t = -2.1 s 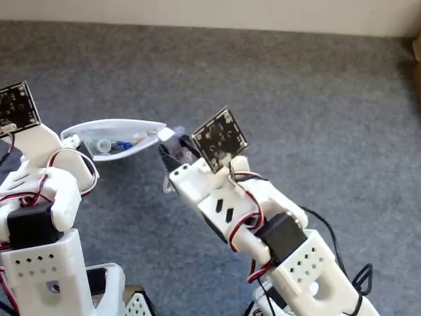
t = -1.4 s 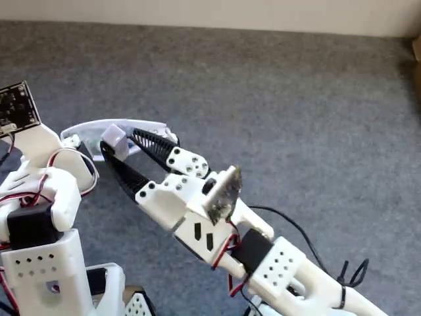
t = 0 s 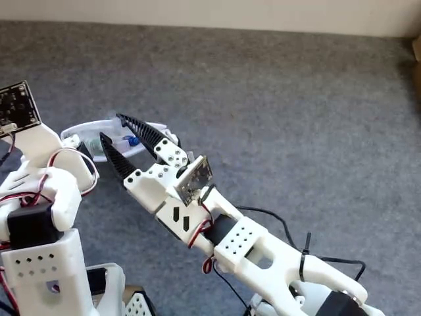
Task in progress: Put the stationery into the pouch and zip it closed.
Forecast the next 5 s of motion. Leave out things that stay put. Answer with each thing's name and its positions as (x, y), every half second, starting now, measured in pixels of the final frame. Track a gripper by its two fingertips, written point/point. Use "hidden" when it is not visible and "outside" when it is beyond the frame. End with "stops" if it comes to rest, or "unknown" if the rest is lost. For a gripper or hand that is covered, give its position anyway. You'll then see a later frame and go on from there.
translucent mesh zipper pouch: (113, 140) (113, 140) (113, 140) (113, 140) (113, 140) (113, 140) (113, 140) (113, 137) (112, 140) (114, 142) (125, 147)
zipper pull with bundled white cable: (176, 165) (176, 165) (176, 165) (177, 164) (178, 163) (178, 161) (180, 159) (180, 155) (177, 159) (183, 169) (184, 221)
left gripper: (62, 140)/(68, 142) (62, 140)/(68, 142) (62, 140)/(68, 142) (62, 140)/(68, 142) (62, 140)/(68, 142) (62, 140)/(68, 142) (62, 140)/(68, 142) (61, 140)/(68, 142) (62, 142)/(68, 144) (63, 141)/(70, 143) (86, 130)/(92, 133)
right gripper: (100, 132)/(116, 114) (123, 153)/(146, 135) (147, 174)/(175, 155) (162, 181)/(196, 163) (165, 168)/(205, 151) (168, 154)/(214, 139) (167, 141)/(220, 123) (165, 136)/(187, 123) (162, 141)/(171, 131) (168, 149)/(177, 140) (164, 201)/(175, 190)

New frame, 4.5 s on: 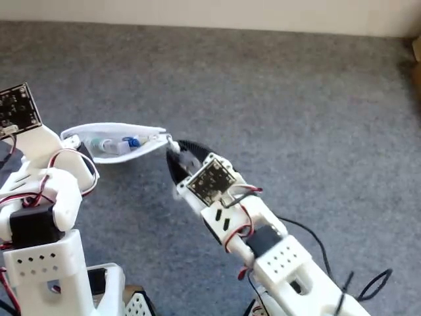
translucent mesh zipper pouch: (114, 142) (125, 147) (173, 138) (193, 142) (211, 142) (222, 130) (234, 131) stops
pale lavender eraser: (120, 147) (122, 151) hidden hidden (205, 137) (215, 127) (223, 128) stops
zipper pull with bundled white cable: (183, 169) (184, 221) (185, 232) (195, 221) (207, 208) (227, 186) (235, 178) (235, 178) (235, 178) (237, 179) (252, 180)
left gripper: (63, 141)/(70, 143) (86, 130)/(92, 133) (168, 124)/(173, 129) (173, 131)/(178, 137) (177, 141)/(184, 148) (179, 155)/(196, 169) (187, 156)/(206, 179) (203, 150)/(216, 174) (211, 144)/(224, 167) (225, 147)/(230, 156) (228, 149)/(230, 156)
right gripper: (168, 149)/(177, 140) (164, 201)/(175, 190) (163, 217)/(174, 205) (176, 204)/(187, 192) (191, 187)/(204, 177) (218, 159)/(233, 154) (228, 152)/(248, 149) (228, 152)/(248, 149) (228, 152)/(248, 149) (228, 152)/(249, 149) (241, 140)/(260, 139)

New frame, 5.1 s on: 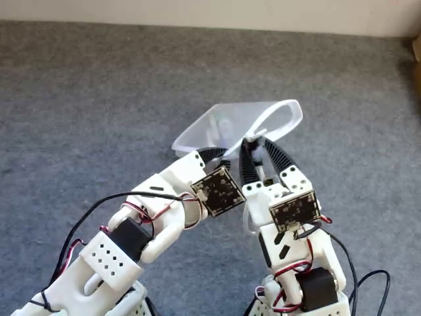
translucent mesh zipper pouch: (236, 130) (235, 130) (226, 137) (207, 148) (193, 151) stops
pale lavender eraser: (226, 129) (224, 130) (216, 137) (205, 146) hidden hidden hidden hidden hidden hidden hidden
zipper pull with bundled white cable: (255, 180) (263, 175) (264, 174) (253, 174) (226, 176) (220, 176) (221, 173) (222, 170) (241, 165) (261, 149) (274, 133)
left gripper: (228, 149)/(230, 156) (226, 150)/(228, 157) (212, 156)/(215, 162) (187, 167)/(192, 173) (170, 175)/(176, 181) (170, 174)/(176, 180) (170, 174)/(175, 180) (170, 174)/(175, 180) (171, 174)/(177, 180) (174, 174)/(180, 180) (176, 174)/(181, 180)
right gripper: (245, 138)/(262, 136) (254, 131)/(270, 130) (254, 131)/(269, 130) (260, 131)/(273, 129) (273, 134)/(283, 129) (222, 179)/(248, 155) (215, 170)/(236, 152) (209, 160)/(224, 149) (224, 151)/(235, 142) (244, 135)/(256, 123) (258, 120)/(275, 108)

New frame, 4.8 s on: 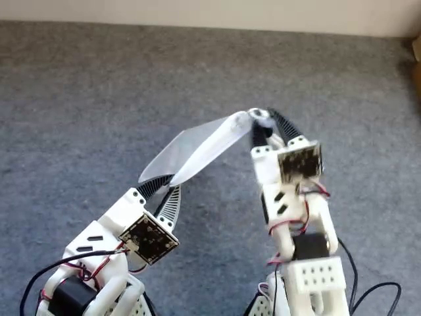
translucent mesh zipper pouch: (195, 149) (195, 149) (196, 150) (197, 151) (199, 151) (199, 154) (197, 157) (198, 161) (199, 165) stops
pale lavender eraser: hidden hidden hidden (189, 155) (192, 153) (195, 155) (197, 157) (199, 160) (200, 163) stops
zipper pull with bundled white cable: (272, 134) (279, 131) (280, 133) (259, 150) (250, 166) (252, 177) (256, 185) (259, 190) (263, 194) stops
left gripper: (176, 174)/(181, 180) (176, 174)/(181, 180) (176, 175)/(181, 181) (177, 177)/(181, 183) (180, 179)/(185, 187) (173, 182)/(188, 193) (164, 185)/(191, 200) (151, 178)/(179, 188) (138, 168)/(163, 172) (116, 174)/(138, 172) (103, 186)/(125, 183)
right gripper: (256, 120)/(269, 109) (261, 119)/(283, 108) (265, 121)/(297, 113) (238, 149)/(268, 138) (238, 177)/(267, 160) (237, 192)/(266, 173) (234, 203)/(262, 185) (245, 205)/(268, 191) (259, 206)/(275, 196) (282, 208)/(296, 206) (292, 222)/(304, 223)

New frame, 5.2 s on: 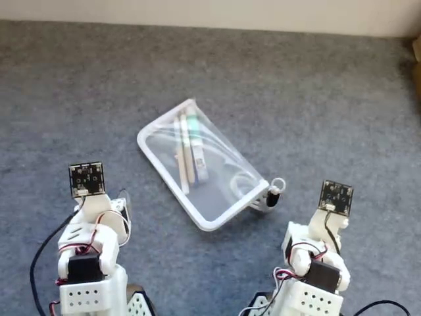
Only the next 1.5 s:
left gripper: (102, 190)/(124, 188) (113, 209)/(125, 210) stops

